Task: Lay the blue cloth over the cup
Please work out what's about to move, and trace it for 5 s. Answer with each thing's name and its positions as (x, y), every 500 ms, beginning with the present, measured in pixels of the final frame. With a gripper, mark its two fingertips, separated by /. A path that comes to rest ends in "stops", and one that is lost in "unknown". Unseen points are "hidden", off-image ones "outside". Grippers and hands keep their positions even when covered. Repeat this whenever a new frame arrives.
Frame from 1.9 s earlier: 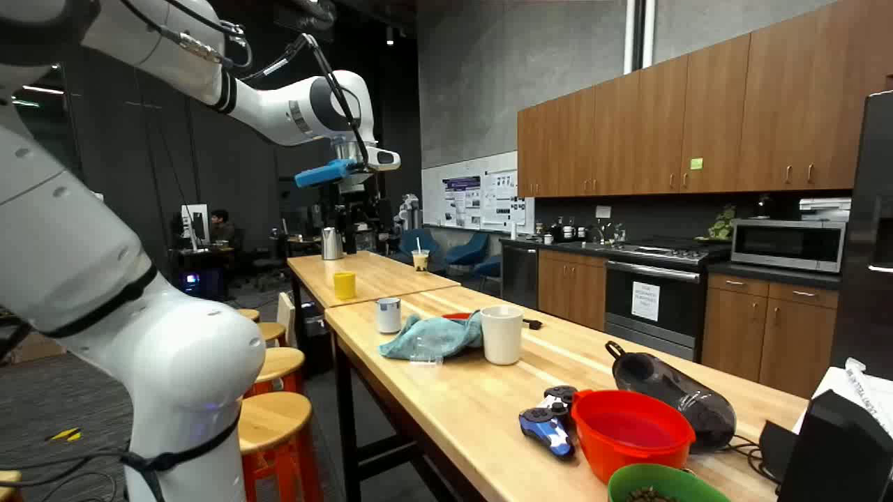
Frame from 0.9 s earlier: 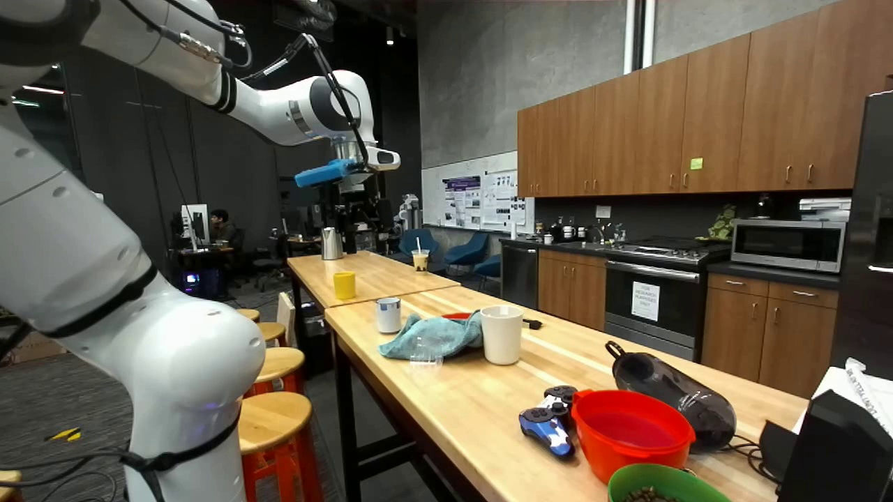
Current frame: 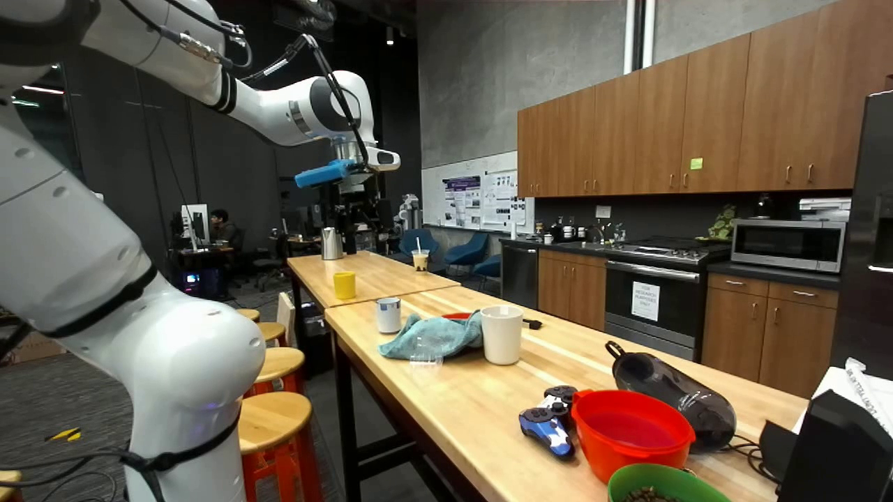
gripper: (381, 255)/(353, 256) (381, 255)/(353, 256) (380, 261)/(352, 262) (370, 284)/(345, 285) (352, 300)/(327, 305) (376, 294)/(352, 309) (396, 289)/(377, 311) (396, 305)/(380, 329) stops

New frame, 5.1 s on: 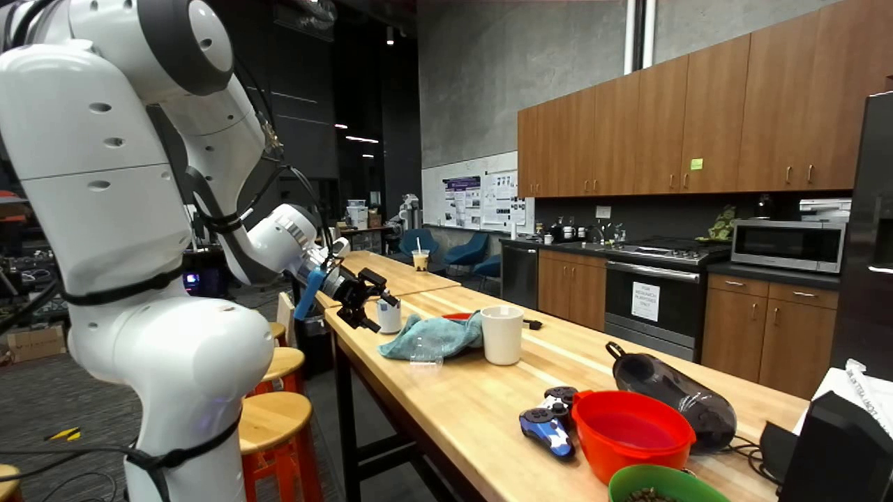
gripper: (396, 305)/(380, 330) (396, 305)/(380, 330) (396, 305)/(380, 330) (389, 303)/(374, 327) (377, 293)/(371, 318) (375, 309)/(368, 335) (399, 303)/(393, 330) (404, 298)/(400, 323) (401, 303)/(401, 325) (392, 316)/(392, 336) (391, 317)/(390, 338)

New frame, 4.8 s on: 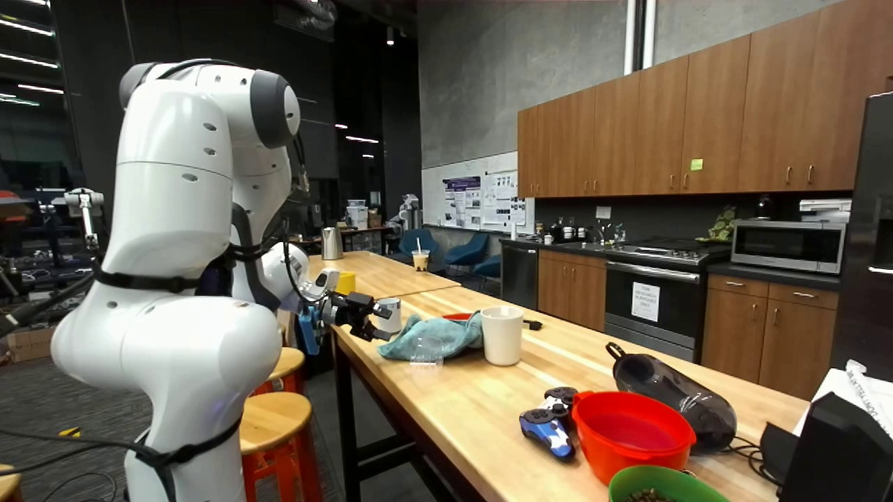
clear plastic cup: (426, 360) (426, 360) (426, 360) (426, 360) (426, 360) (426, 360) (426, 360) (430, 364) (437, 356) (445, 335) (457, 295)
gripper: (391, 316)/(391, 337) (386, 328)/(388, 345) (390, 337)/(398, 347) (398, 325)/(407, 332) (398, 323)/(407, 331) (396, 325)/(404, 332) (402, 339)/(412, 347) (411, 350)/(420, 356) (420, 347)/(421, 347) (429, 322)/(429, 322) (434, 293)/(434, 293)

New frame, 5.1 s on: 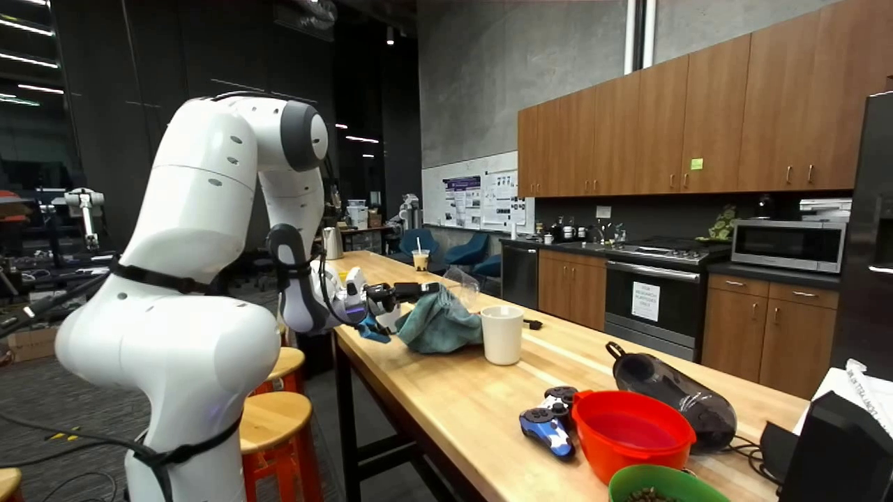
blue cloth: (440, 323) (470, 289) (486, 283) (503, 267) (552, 261) (551, 287) (511, 323) (507, 333) stops
clear plastic cup: (459, 289) (521, 244) (540, 223) (554, 196) (567, 158) (569, 157) (539, 227) (540, 264) (594, 335) (629, 325) hidden
gripper: (439, 287)/(439, 287) (498, 243)/(498, 244) (518, 221)/(518, 221) (531, 196)/(532, 197) (546, 159)/(547, 159) (547, 164)/(547, 165) (517, 227)/(517, 227) (507, 248)/(508, 249) (509, 247)/(513, 255) stops

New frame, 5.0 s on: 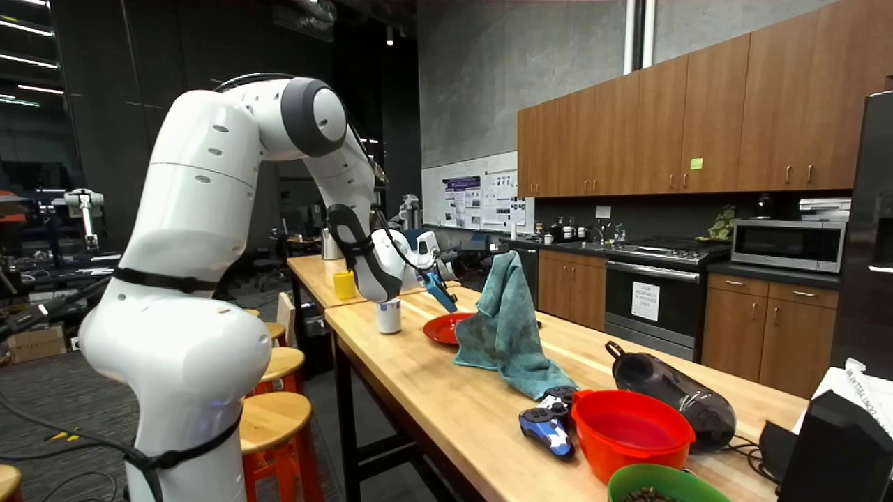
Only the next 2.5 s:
gripper: (509, 247)/(513, 255) (506, 247)/(511, 259) (503, 235)/(513, 253) (511, 221)/(523, 237) (517, 216)/(531, 231) (516, 218)/(531, 233)

